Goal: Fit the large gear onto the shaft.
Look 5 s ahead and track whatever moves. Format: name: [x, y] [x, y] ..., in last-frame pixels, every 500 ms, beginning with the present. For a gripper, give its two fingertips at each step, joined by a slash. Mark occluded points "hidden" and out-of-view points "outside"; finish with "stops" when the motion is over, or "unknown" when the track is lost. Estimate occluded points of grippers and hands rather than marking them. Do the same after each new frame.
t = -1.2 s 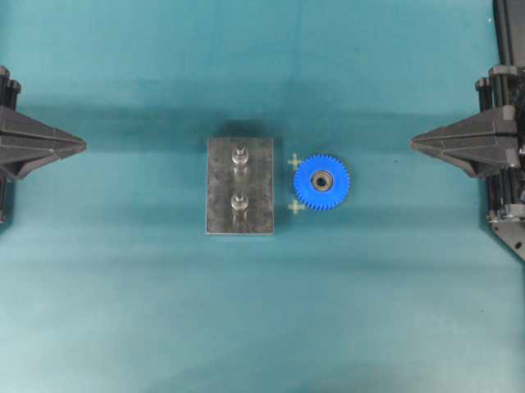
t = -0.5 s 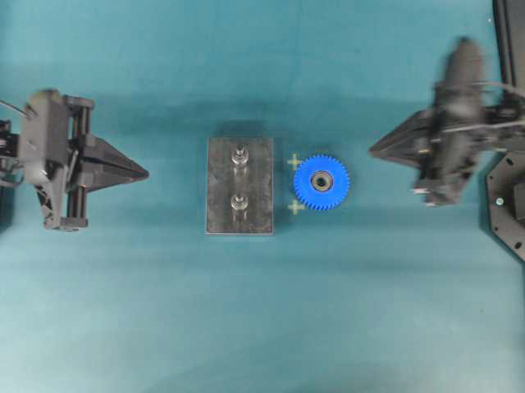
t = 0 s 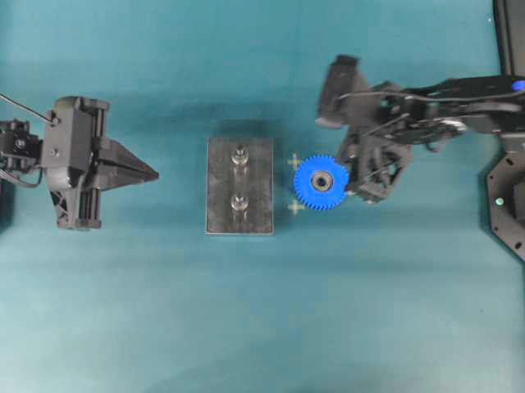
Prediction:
large blue gear: [322, 182] [322, 182] [322, 182] [322, 182] [322, 182] [316, 172] [267, 144] [249, 149] [242, 151] stops
robot's right gripper: [339, 161]/[339, 158] [325, 184]/[333, 145] [321, 184]/[328, 145] [322, 185]/[330, 148] [322, 178]/[327, 154] [318, 167]/[323, 143] [271, 138]/[278, 113] [244, 142]/[250, 116] [237, 142]/[243, 117] [237, 142]/[243, 118] [235, 148]/[245, 108]

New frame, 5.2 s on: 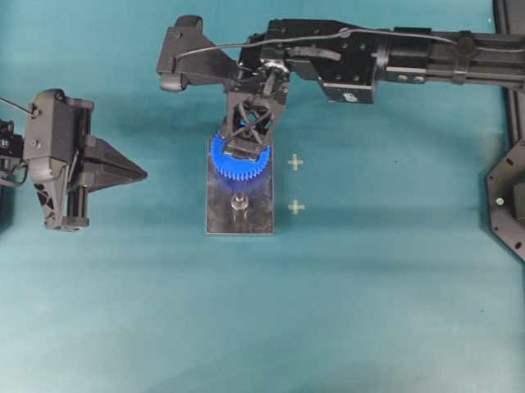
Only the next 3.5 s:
robot's right gripper: [236, 141]/[246, 101] [247, 146]/[255, 106] [242, 167]/[246, 126] [236, 167]/[240, 126] [229, 164]/[233, 123] [251, 126]/[259, 83] [286, 133]/[294, 90] [307, 151]/[311, 112]

